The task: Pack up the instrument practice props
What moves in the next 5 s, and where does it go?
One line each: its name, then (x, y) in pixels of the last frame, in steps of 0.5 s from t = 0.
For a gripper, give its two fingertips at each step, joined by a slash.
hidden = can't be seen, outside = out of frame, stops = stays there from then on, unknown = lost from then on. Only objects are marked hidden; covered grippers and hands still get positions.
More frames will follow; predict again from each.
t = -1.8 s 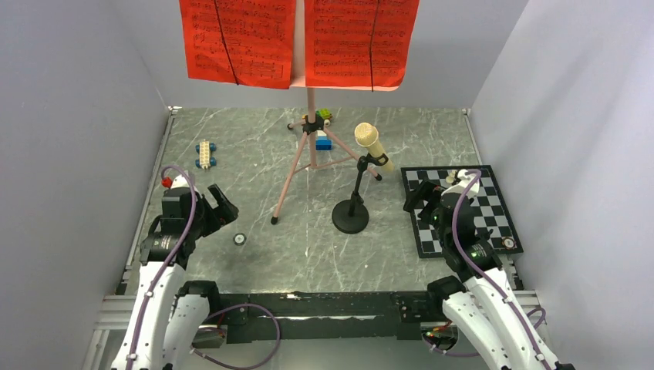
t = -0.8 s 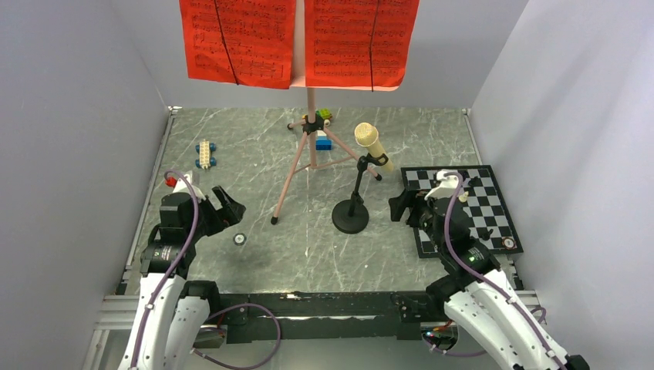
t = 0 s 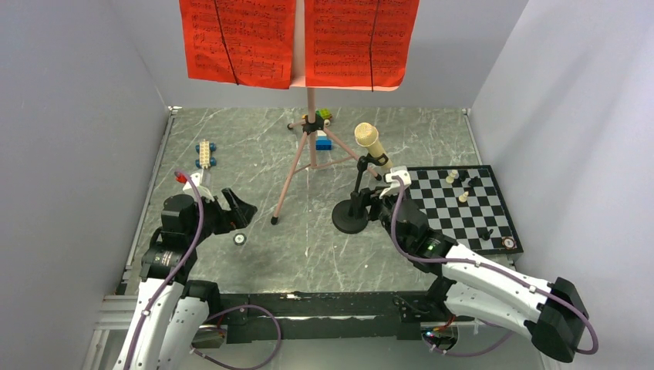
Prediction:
cream microphone: (374, 146) (374, 146) (370, 149) (351, 159) (324, 168) (315, 173) stops
black microphone stand: (355, 202) (355, 202) (353, 205) (341, 214) (325, 222) (315, 230) stops
robot's left gripper: (231, 213)/(255, 208) (231, 211)/(255, 207) (235, 209)/(256, 206) (249, 195)/(270, 201) (269, 192)/(289, 205) (262, 190)/(283, 204) (260, 190)/(282, 203) (268, 190)/(288, 204) (298, 203)/(315, 222) (302, 191)/(316, 206) (313, 201)/(317, 207)
robot's right gripper: (352, 193)/(376, 187) (349, 183)/(363, 180) (351, 182)/(355, 181) (336, 197)/(339, 195) (312, 207)/(315, 204) (303, 215)/(306, 212) (298, 221)/(312, 206) (321, 228)/(340, 211) (328, 233)/(346, 219) stops

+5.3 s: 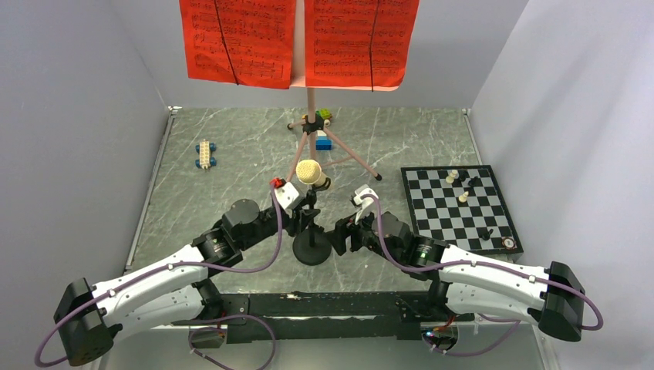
robot's right gripper: (325, 233)/(343, 220) (323, 237)/(341, 223) (317, 235)/(332, 222) (316, 231)/(322, 225) (316, 229)/(318, 226) (316, 228)/(319, 224) (318, 226)/(320, 222) (315, 235)/(328, 215) (322, 224)/(338, 211) (316, 232)/(325, 224) (318, 226)/(322, 222)

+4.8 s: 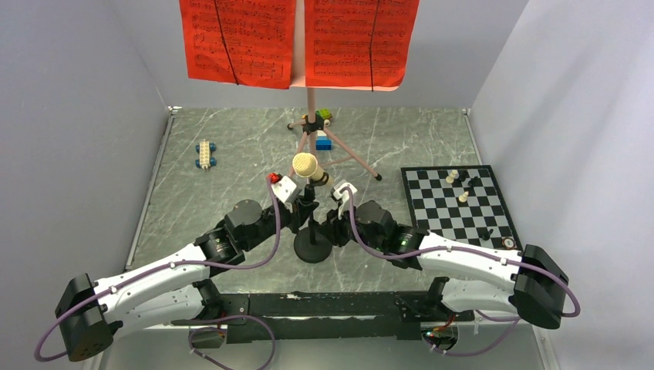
robot's right gripper: (318, 227)/(322, 223) (317, 225)/(320, 221) (317, 224)/(319, 220) (320, 228)/(333, 211) (333, 216)/(353, 206) (317, 223)/(327, 222) (315, 225)/(318, 226) (315, 225)/(319, 225) (314, 226)/(320, 222) (316, 221)/(322, 219) (317, 226)/(318, 226)

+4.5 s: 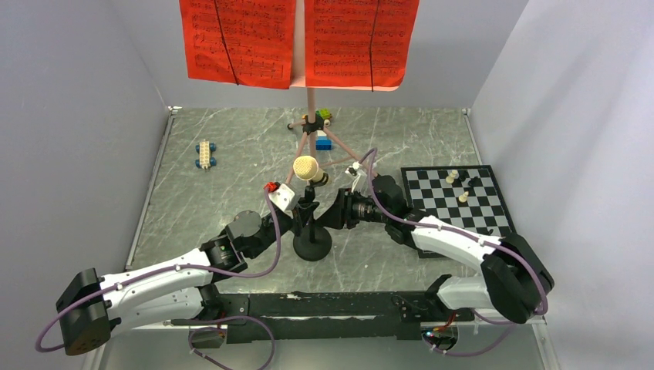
cream microphone: (313, 173) (314, 172) (316, 171) (317, 171) (317, 179) (317, 190) (317, 200) stops
black microphone stand: (313, 229) (312, 229) (311, 229) (311, 229) (315, 231) (319, 236) stops
robot's left gripper: (316, 201)/(318, 202) (316, 201)/(318, 203) (316, 199)/(318, 201) (318, 200)/(320, 202) (320, 202)/(322, 204) (326, 204)/(328, 205) (323, 223)/(324, 224) (311, 226)/(325, 238) (303, 214)/(326, 235) (310, 207)/(327, 220) (316, 212)/(322, 217)
robot's right gripper: (316, 221)/(321, 220) (317, 226)/(317, 226) (316, 225)/(316, 224) (318, 224)/(319, 223) (325, 227)/(342, 211) (348, 211)/(369, 203) (349, 215)/(369, 207) stops

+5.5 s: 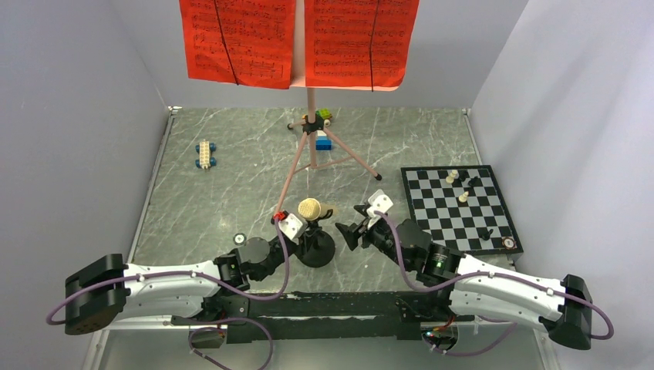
cream microphone: (317, 211) (318, 211) (320, 211) (318, 209) (345, 191) (367, 181) (376, 182) (363, 181) (320, 188) (305, 197) (252, 182)
robot's left gripper: (316, 222)/(321, 227) (319, 223)/(324, 228) (319, 223)/(324, 228) (320, 222)/(325, 227) (323, 226)/(327, 231) (323, 227)/(328, 232) (307, 220)/(327, 241) (300, 201)/(320, 230) (313, 196)/(325, 231) (316, 212)/(320, 221) (275, 192)/(284, 198)
robot's right gripper: (336, 223)/(354, 207) (320, 225)/(336, 203) (314, 212)/(329, 194) (313, 207)/(321, 197) (323, 204)/(332, 195) (358, 181)/(371, 176) (371, 186)/(384, 182) (357, 173)/(369, 167) (304, 190)/(313, 180) (294, 202)/(301, 191) (292, 207)/(315, 181)

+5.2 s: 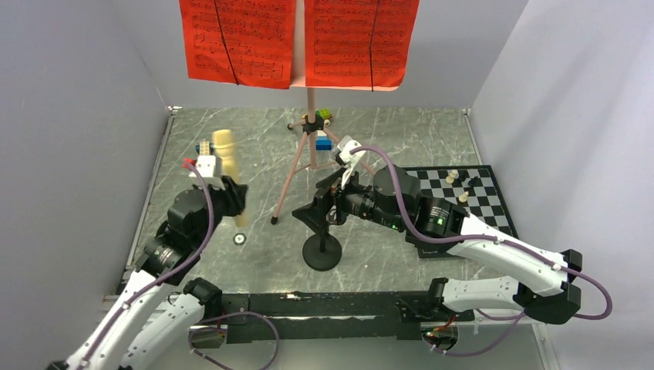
cream microphone: (230, 175) (208, 188) (187, 201) (178, 206) stops
black microphone stand: (323, 245) (323, 245) (323, 245) (323, 245) (323, 245) (323, 245) (323, 245) (323, 245) (322, 244) (314, 238) (255, 196)
robot's left gripper: (236, 185)/(246, 185) (199, 211)/(207, 205) (189, 213)/(197, 207) (185, 211)/(195, 203) (179, 206)/(198, 190) (243, 178)/(266, 177) (292, 229)/(311, 246) (312, 231)/(326, 248) (321, 231)/(329, 241) (321, 233)/(324, 236) (252, 183)/(256, 184)
robot's right gripper: (293, 210)/(316, 185) (289, 225)/(312, 201) (322, 215)/(346, 192) (333, 214)/(359, 192) (334, 217)/(360, 196) (338, 219)/(366, 202) (345, 224)/(373, 209) stops

